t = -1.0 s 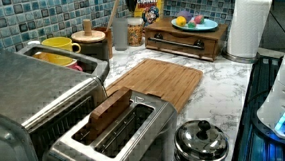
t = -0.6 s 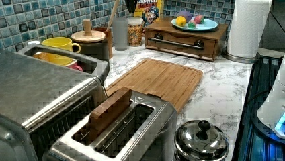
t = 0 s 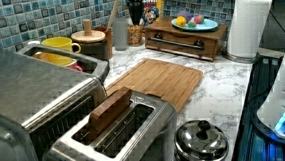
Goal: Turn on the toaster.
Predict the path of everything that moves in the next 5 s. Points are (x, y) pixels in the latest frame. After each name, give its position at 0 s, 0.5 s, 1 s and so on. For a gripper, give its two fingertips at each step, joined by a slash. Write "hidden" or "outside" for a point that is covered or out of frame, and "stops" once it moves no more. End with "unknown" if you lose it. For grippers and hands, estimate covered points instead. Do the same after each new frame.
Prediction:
brown wooden block: (111, 113) (111, 113) (111, 113) (111, 113) (111, 113) (111, 113) (111, 113) (111, 113) (111, 116) (109, 124) (106, 129)
black robot gripper: (135, 25)/(137, 24) (139, 37)/(141, 36) (147, 54)/(149, 52) (157, 70)/(159, 68) (165, 81)/(167, 80) (160, 86)/(162, 84) (152, 86)/(154, 84) (155, 92)/(156, 90) (153, 99)/(154, 97) (151, 108)/(152, 106) (149, 113)/(150, 112)

